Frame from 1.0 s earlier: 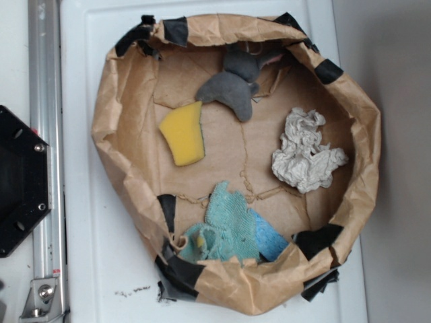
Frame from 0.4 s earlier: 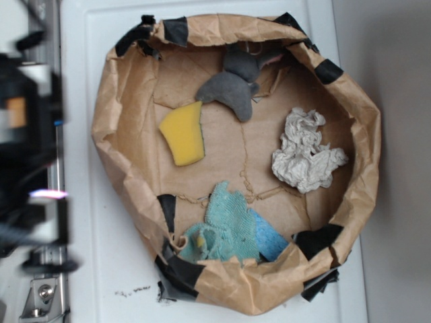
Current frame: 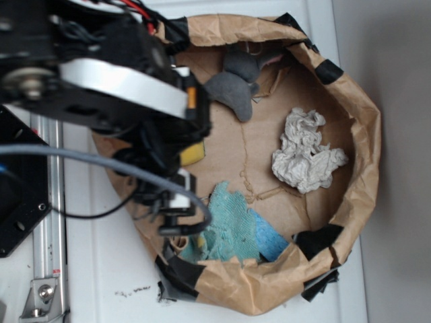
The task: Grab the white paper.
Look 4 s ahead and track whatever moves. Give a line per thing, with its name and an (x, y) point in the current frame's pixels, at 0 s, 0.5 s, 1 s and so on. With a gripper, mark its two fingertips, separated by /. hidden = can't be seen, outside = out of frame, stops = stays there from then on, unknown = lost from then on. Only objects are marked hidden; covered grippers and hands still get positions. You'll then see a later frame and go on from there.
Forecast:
crumpled white paper: (306, 153) (305, 153) (304, 152) (296, 146) (294, 139) (294, 139) hidden hidden hidden
black robot gripper: (179, 82)/(182, 190) (228, 92)/(230, 193) (277, 101)/(277, 195) (281, 108)/(279, 183) (251, 128)/(249, 152) (246, 145)/(246, 169) (294, 144)/(292, 178) (315, 138)/(312, 179) (319, 128)/(317, 175)

